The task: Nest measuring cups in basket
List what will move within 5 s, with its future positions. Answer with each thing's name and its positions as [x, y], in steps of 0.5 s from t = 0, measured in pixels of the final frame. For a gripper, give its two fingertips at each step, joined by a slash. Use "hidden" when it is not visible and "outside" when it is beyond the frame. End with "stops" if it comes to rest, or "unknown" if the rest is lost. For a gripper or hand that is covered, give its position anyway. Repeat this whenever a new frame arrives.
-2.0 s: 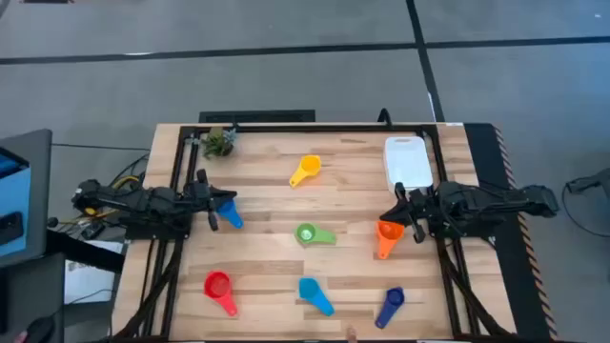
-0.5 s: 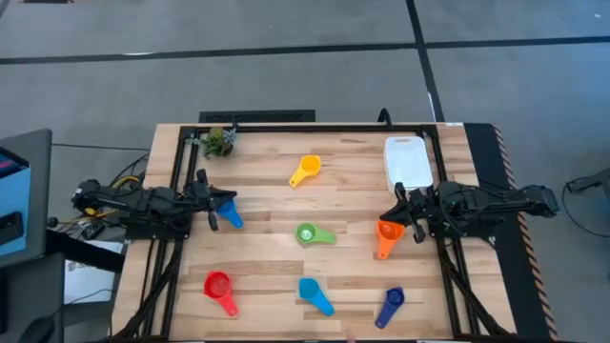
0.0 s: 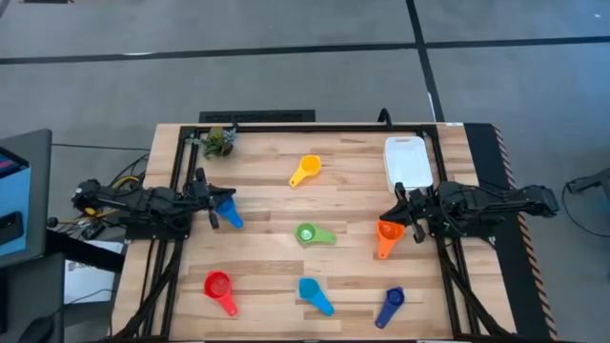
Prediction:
robot's left gripper: [236, 190]/[236, 190] [234, 185]/[234, 185] [230, 178]/[230, 178] [224, 168]/[224, 168] [229, 174]/[232, 179] [246, 195]/[248, 202] [266, 200]/[268, 207] [300, 200]/[304, 208] [327, 199]/[331, 206] [351, 201]/[354, 208] [362, 202]/[366, 208]
robot's right gripper: [381, 219]/[380, 218] [378, 210]/[378, 208] [377, 201]/[377, 200] [379, 182]/[380, 181] [376, 181]/[376, 180] [374, 180]/[375, 179] [360, 189]/[361, 187] [367, 200]/[369, 199] [383, 200]/[383, 200] [395, 203]/[398, 201] [395, 205]/[402, 201]

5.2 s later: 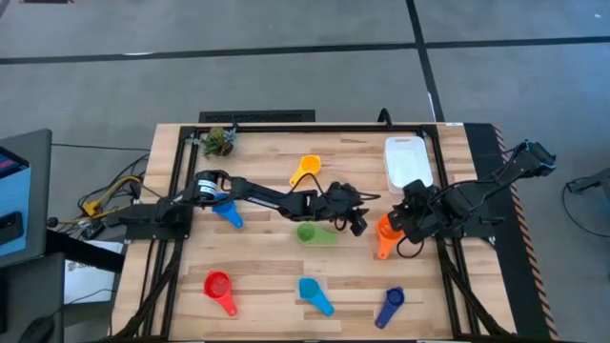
orange measuring cup: [389, 234] [389, 234] [389, 234] [389, 234] [389, 234] [390, 234] [382, 236] [372, 229] [344, 229] [289, 238] [261, 258]
robot's left gripper: [365, 202]/[369, 208] [377, 193]/[381, 198] [386, 205]/[389, 211] [383, 212]/[386, 218] [384, 211]/[387, 218] [382, 214]/[385, 221] [379, 217]/[381, 221] [372, 213]/[372, 213] [351, 212]/[351, 212] [287, 217]/[287, 217] [261, 244]/[261, 244]
robot's right gripper: [392, 204]/[402, 198] [391, 201]/[403, 195] [392, 204]/[404, 198] [393, 205]/[404, 199] [393, 206]/[404, 200] [392, 208]/[404, 203] [392, 208]/[404, 203] [389, 203]/[400, 197] [388, 200]/[400, 195] [381, 196]/[392, 192] [372, 201]/[384, 196]

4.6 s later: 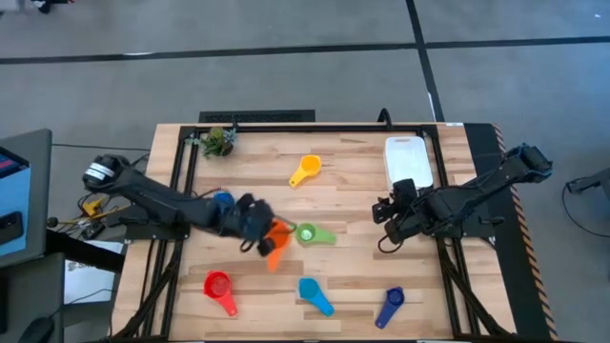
orange measuring cup: [277, 240] [256, 263] [251, 277] [249, 289] [242, 281] [242, 280] [244, 279] [248, 278] stops
robot's left gripper: [278, 223]/[278, 223] [257, 248]/[257, 248] [250, 262]/[250, 262] [244, 269]/[244, 270] [238, 261]/[241, 267] [222, 259]/[225, 266] [205, 270]/[207, 273] [202, 266]/[203, 268] [199, 255]/[199, 255] [204, 267]/[209, 274] [203, 273]/[210, 281]
robot's right gripper: [377, 197]/[389, 193] [372, 201]/[384, 197] [370, 204]/[382, 200] stops

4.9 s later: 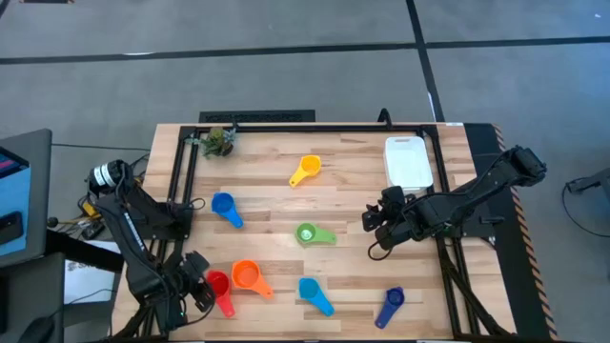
red measuring cup: [219, 291] [219, 291] [224, 290] [236, 285] [249, 281] [254, 279] [254, 279] [254, 279] [246, 282] [234, 285] [234, 285]
robot's left gripper: [204, 274]/[212, 283] [205, 276]/[210, 281] [207, 275]/[207, 275] [224, 265]/[224, 265] [237, 264]/[237, 264] [235, 266]/[237, 267] [251, 257]/[255, 262] [286, 257]/[286, 259] [279, 274]/[279, 275] [264, 279]/[264, 281] [258, 231]/[258, 232]
robot's right gripper: [366, 204]/[377, 200] [366, 205]/[378, 200] [366, 205]/[378, 200] [366, 205]/[378, 200] [367, 211]/[378, 205] [367, 211]/[378, 205] [366, 212]/[377, 206] [363, 226]/[372, 219] [362, 227]/[371, 221] [361, 223]/[371, 217] [361, 222]/[371, 216]

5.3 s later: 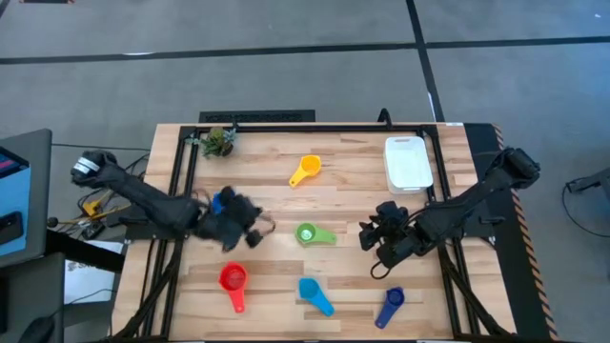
yellow measuring cup: [307, 169] [307, 169] [307, 169] [307, 169] [307, 169] [300, 176] [274, 211] [250, 252] [244, 265] [237, 279] [236, 284]
robot's left gripper: [264, 208]/[265, 209] [289, 164]/[293, 168] [307, 153]/[312, 158] [310, 152]/[314, 158] [307, 155]/[309, 158] [304, 156]/[304, 156] [269, 196]/[269, 197] [244, 243]/[244, 243] [226, 269]/[226, 269] stops
robot's right gripper: [358, 222]/[368, 216] [355, 226]/[366, 221] [357, 225]/[367, 219] [358, 224]/[369, 218] [359, 223]/[370, 217] [359, 222]/[370, 216] [349, 205]/[360, 198] [332, 193]/[341, 185] [331, 185]/[341, 178] stops

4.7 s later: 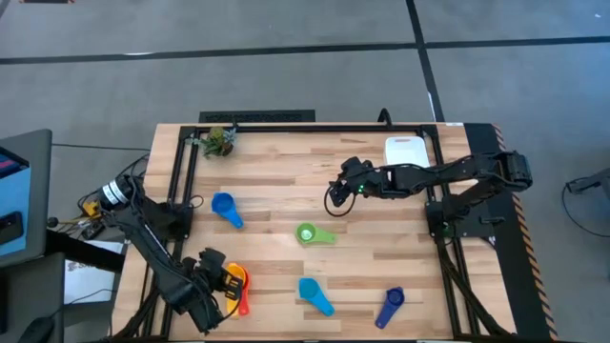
robot's left gripper: [224, 270]/[225, 270] [224, 269]/[226, 270] [221, 267]/[232, 271] [223, 250]/[234, 257] [228, 268]/[238, 276] [230, 274]/[240, 281] [228, 272]/[238, 280] [228, 274]/[237, 281] [232, 276]/[234, 278] stops
robot's right gripper: [329, 182]/[338, 175] [328, 183]/[337, 176] [328, 187]/[336, 179] [327, 191]/[336, 183] [329, 193]/[337, 185] [329, 196]/[337, 188] stops

